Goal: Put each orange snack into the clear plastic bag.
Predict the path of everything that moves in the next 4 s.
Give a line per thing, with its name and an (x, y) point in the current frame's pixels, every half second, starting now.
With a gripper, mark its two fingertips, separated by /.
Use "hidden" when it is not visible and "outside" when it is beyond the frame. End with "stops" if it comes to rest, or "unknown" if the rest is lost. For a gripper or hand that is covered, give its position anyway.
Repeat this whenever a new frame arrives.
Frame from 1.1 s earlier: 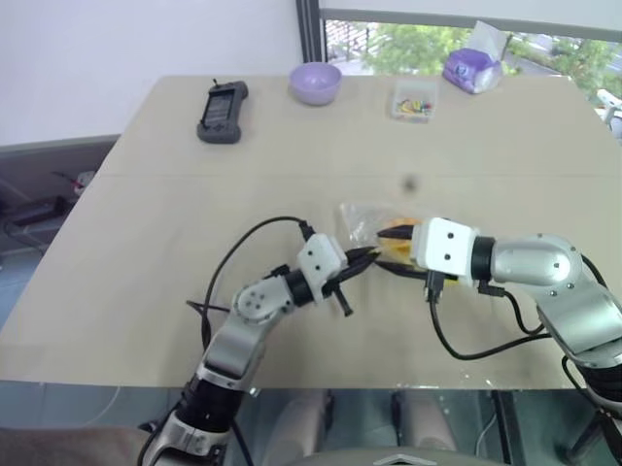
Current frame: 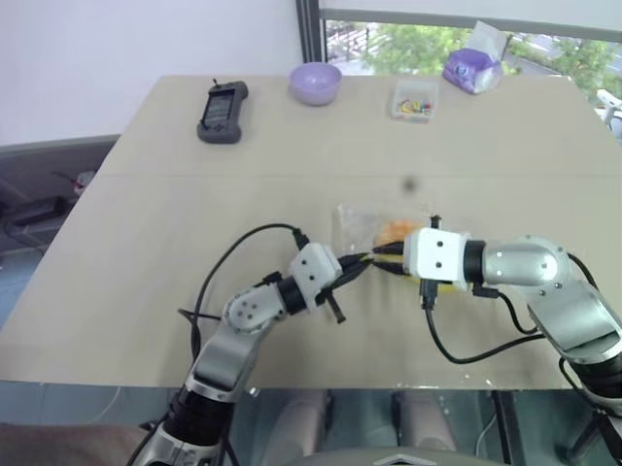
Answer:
clear plastic bag with yellow zip: (400, 245) (401, 244) (402, 244) (403, 244) (404, 243) (397, 231) (392, 217) (398, 138) (390, 217)
orange snack bun: (400, 241) (401, 240) (402, 240) (403, 242) (403, 242) (401, 233) (398, 222) (397, 151) (398, 216)
left gripper: (369, 254)/(372, 259) (370, 253)/(373, 258) (371, 253)/(374, 258) (373, 255)/(376, 259) (369, 255)/(373, 260) (355, 241)/(359, 246) (344, 225)/(347, 229) (344, 99)/(349, 104) (347, 228)/(354, 242)
right gripper: (372, 249)/(372, 262) (371, 254)/(371, 260) (371, 254)/(371, 260) (383, 253)/(384, 259) (394, 249)/(395, 254) (427, 241)/(428, 248) (454, 226)/(454, 233) (470, 108)/(466, 116) (453, 215)/(446, 231)

